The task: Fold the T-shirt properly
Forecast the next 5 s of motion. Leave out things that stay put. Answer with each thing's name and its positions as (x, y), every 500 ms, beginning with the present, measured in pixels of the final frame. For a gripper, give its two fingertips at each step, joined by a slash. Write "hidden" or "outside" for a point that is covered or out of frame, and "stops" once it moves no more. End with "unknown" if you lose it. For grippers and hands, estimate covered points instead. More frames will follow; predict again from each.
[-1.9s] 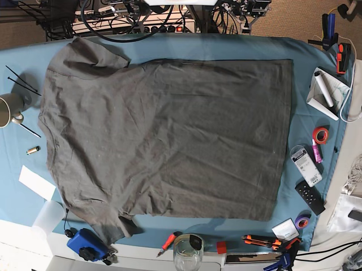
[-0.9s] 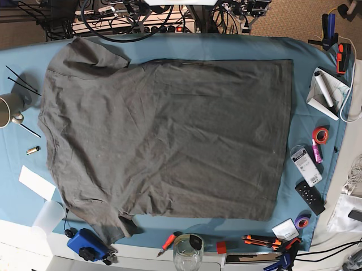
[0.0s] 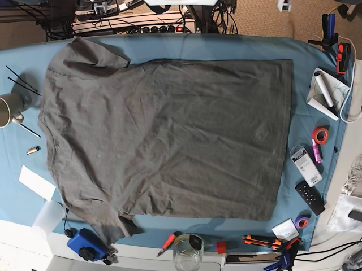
robot's left gripper: outside outside (299, 32)/(299, 31) (303, 50)/(294, 47) (306, 51)/(291, 46) stops
robot's right gripper: outside outside (81, 30)/(80, 30) (79, 43)/(79, 43) (72, 40)/(56, 40) (59, 55)/(44, 53) (44, 45)/(35, 43) (56, 36)/(47, 33) (62, 45)/(53, 41) (76, 53)/(69, 49) (80, 52)/(72, 49)

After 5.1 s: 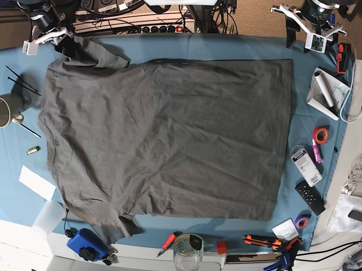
robot's left gripper: (304, 53)/(289, 48) (304, 53)/(289, 48) (301, 63)/(286, 60) (300, 64)/(286, 65) (295, 69)/(282, 71) (277, 74)/(271, 76) (274, 74)/(273, 74) (286, 75)/(285, 75) stops
robot's right gripper: (78, 51)/(70, 48) (94, 62)/(86, 60) (76, 53)/(68, 51) (73, 51)/(64, 49) (73, 51)/(65, 49) (73, 51)/(65, 49) (66, 54)/(65, 54) (64, 52)/(64, 52) (48, 46)/(48, 46) (64, 53)/(57, 51) (85, 49)/(77, 48)

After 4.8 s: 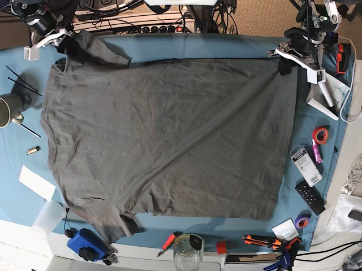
grey T-shirt: (165, 137) (165, 137) (164, 135) (163, 130) (162, 125) (162, 124) (162, 123) (162, 128) (162, 129) stops
robot's left gripper: (284, 75)/(283, 76) (284, 76)/(283, 76) (284, 75)/(283, 76) (282, 66)/(281, 66) (293, 59)/(292, 59) (294, 62)/(293, 62) (296, 73)/(295, 73) (306, 83)/(305, 84) (287, 82)/(285, 82) (293, 84)/(292, 84) (296, 84)/(295, 84)
robot's right gripper: (80, 50)/(72, 48) (89, 51)/(80, 50) (78, 47)/(78, 47) (69, 39)/(69, 39) (55, 31)/(55, 31) (51, 38)/(51, 38) (45, 47)/(44, 47) (55, 66)/(54, 66) (50, 64)/(50, 64) (43, 65)/(42, 64) (51, 68)/(51, 68)

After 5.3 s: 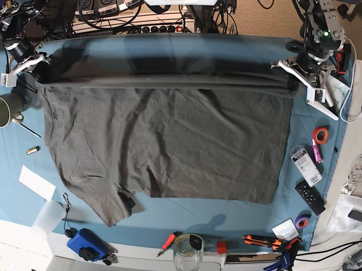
grey T-shirt: (161, 135) (161, 139) (161, 142) (160, 143) (160, 146) stops
robot's left gripper: (295, 92)/(294, 92) (295, 108)/(294, 108) (291, 121)/(290, 121) (285, 132)/(284, 132) (283, 138)/(282, 138) (281, 147)/(280, 147) (281, 147)/(280, 147) (287, 147)/(275, 147) (295, 153)/(282, 151) (301, 126)/(289, 126) (295, 123)/(285, 123)
robot's right gripper: (50, 77)/(49, 77) (55, 85)/(55, 85) (57, 95)/(56, 95) (62, 106)/(62, 106) (69, 129)/(68, 128) (65, 131)/(64, 131) (63, 136)/(61, 136) (56, 138)/(50, 136) (47, 147)/(41, 145) (37, 133)/(32, 131) (39, 126)/(34, 123)

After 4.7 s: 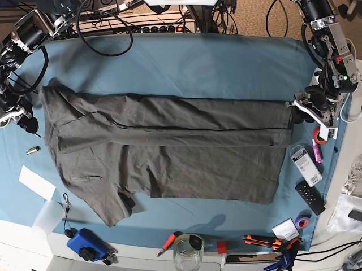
grey T-shirt: (159, 149) (159, 149) (159, 149) (159, 149) (159, 149) (159, 149) (159, 149) (163, 143) (166, 136) (168, 128) (168, 117)
robot's left gripper: (306, 123)/(295, 124) (295, 122)/(283, 122) (291, 121)/(280, 122) (287, 121)/(276, 121) (285, 120)/(275, 121) (285, 120)/(275, 120) (280, 120)/(279, 120) (284, 118)/(283, 118) (289, 104)/(287, 104) (299, 100)/(297, 100) (298, 85)/(296, 85)
robot's right gripper: (39, 127)/(34, 124) (39, 125)/(34, 122) (40, 123)/(35, 121) (40, 117)/(35, 113) (47, 107)/(42, 103) (58, 111)/(55, 107) (60, 107)/(60, 107) (55, 106)/(55, 105) (57, 93)/(56, 92) (44, 86)/(43, 85) (46, 76)/(45, 75)

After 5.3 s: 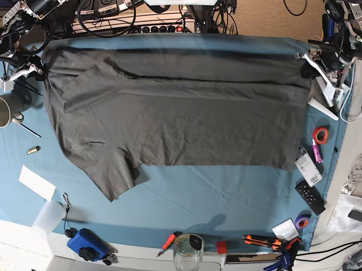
robot's left gripper: (306, 79)/(305, 79) (305, 72)/(304, 72) (311, 76)/(302, 75) (321, 96)/(311, 94) (325, 117)/(315, 115) (324, 116)/(313, 115) (321, 112)/(310, 111) stops
robot's right gripper: (47, 73)/(46, 73) (48, 67)/(47, 66) (50, 72)/(46, 70) (29, 85)/(25, 82) (23, 121)/(19, 119) (37, 173)/(30, 171) (71, 183)/(60, 182) (85, 167)/(74, 166) (97, 163)/(89, 162) (91, 156)/(90, 156) (88, 149)/(88, 149)

